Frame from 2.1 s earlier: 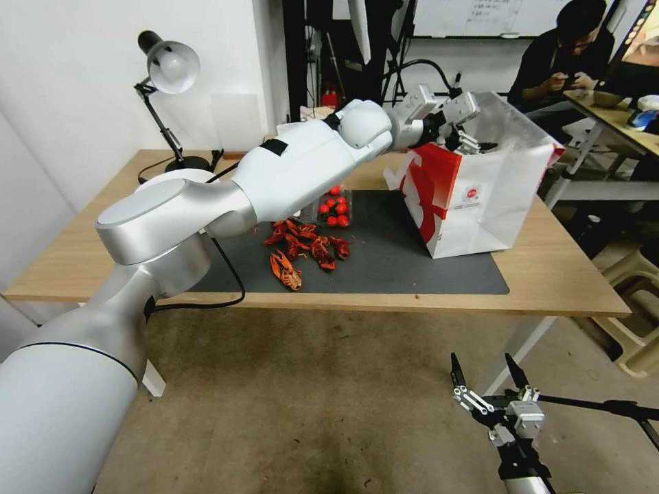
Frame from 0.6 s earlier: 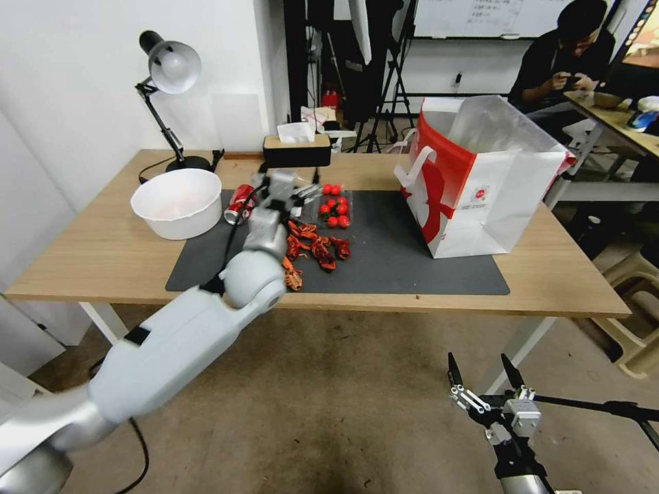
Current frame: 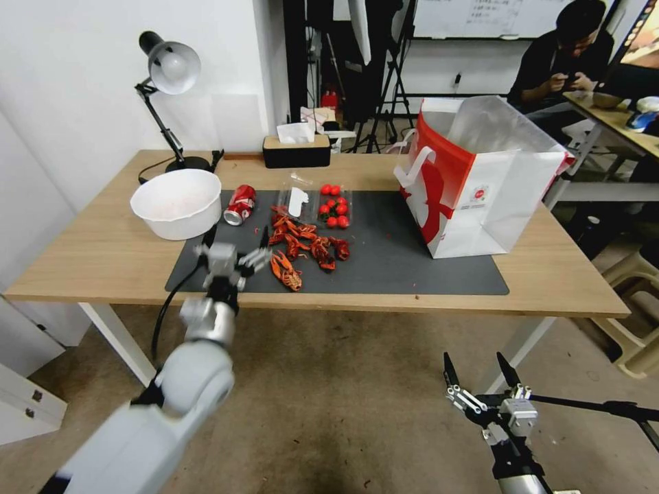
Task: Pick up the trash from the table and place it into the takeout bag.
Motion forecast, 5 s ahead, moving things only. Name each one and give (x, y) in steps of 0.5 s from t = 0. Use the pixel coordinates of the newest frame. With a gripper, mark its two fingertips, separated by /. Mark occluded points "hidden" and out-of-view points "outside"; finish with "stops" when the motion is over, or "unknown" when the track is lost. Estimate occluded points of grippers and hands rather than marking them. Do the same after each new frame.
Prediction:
robot's left gripper: (222, 216)/(271, 219) (203, 267)/(253, 267) (205, 292)/(255, 291) (215, 257)/(261, 260) (236, 217)/(277, 233) (245, 197)/(282, 215) (232, 192)/(269, 203) (230, 196)/(267, 204) (229, 203)/(267, 209) (225, 206)/(263, 211) (225, 210)/(263, 213)

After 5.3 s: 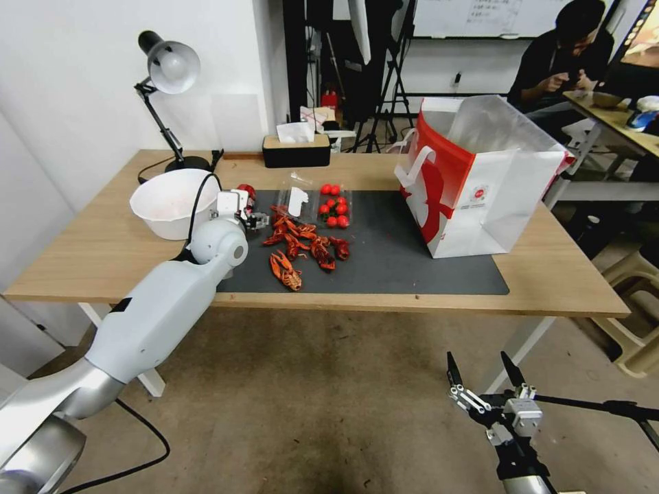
red soda can: (240, 205) (240, 205) (241, 204) (243, 199) (280, 175) (368, 125) (457, 75) hidden hidden hidden hidden
robot's left gripper: (225, 210)/(263, 213) (224, 213)/(261, 216) (229, 212)/(261, 214) (233, 213)/(252, 214) (241, 196)/(260, 196) (321, 79)/(342, 81) (436, 80)/(458, 90) (473, 103)/(488, 124) (475, 89)/(496, 129) (388, 74)/(434, 94) (323, 109)/(371, 118)

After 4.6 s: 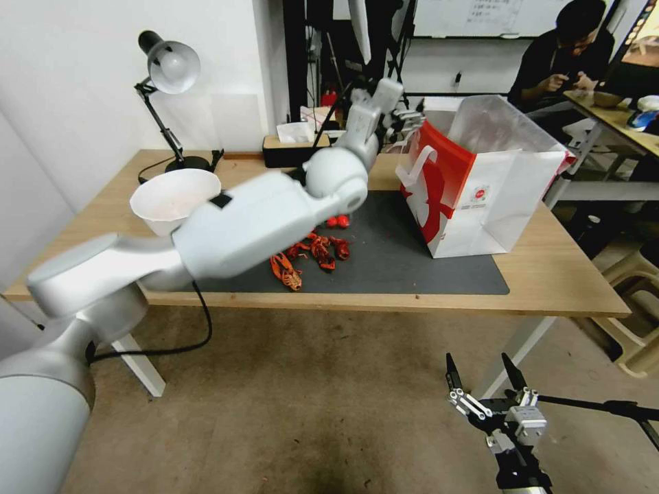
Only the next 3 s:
robot's left gripper: (375, 83)/(422, 100) (310, 117)/(358, 125) (243, 184)/(289, 187) (206, 245)/(254, 244) (195, 290)/(245, 288) (186, 315)/(237, 311) (182, 320)/(232, 316)
robot's right gripper: (502, 355)/(449, 356) (506, 353)/(453, 354) (503, 352)/(451, 353) (500, 351)/(448, 353) (502, 342)/(449, 345) (497, 329)/(446, 333) (493, 326)/(443, 330)

